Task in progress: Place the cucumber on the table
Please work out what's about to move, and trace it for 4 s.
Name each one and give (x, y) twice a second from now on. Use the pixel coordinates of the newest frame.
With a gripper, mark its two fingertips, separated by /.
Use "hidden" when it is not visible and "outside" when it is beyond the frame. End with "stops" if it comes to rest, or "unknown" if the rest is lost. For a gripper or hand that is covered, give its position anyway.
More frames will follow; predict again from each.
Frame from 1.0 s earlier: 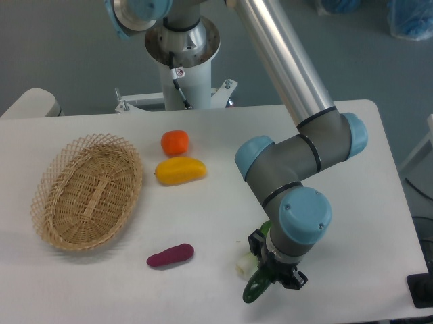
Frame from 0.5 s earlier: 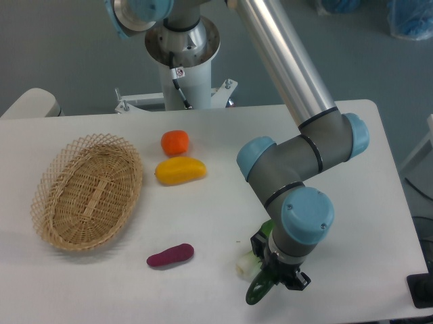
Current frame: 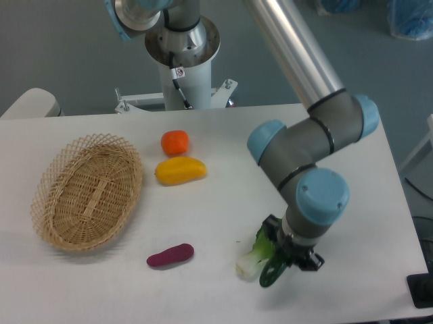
green cucumber: (283, 260) (269, 213) (234, 208) (208, 210) (191, 207) (181, 200) (175, 194) stops
gripper: (290, 261)/(282, 253) (277, 212)/(270, 205) (234, 211)/(229, 204) (209, 210)/(204, 202) (192, 211)/(185, 199) (206, 220)/(188, 191) (232, 236)/(210, 207) (269, 264)/(242, 232) (298, 282)/(271, 248)

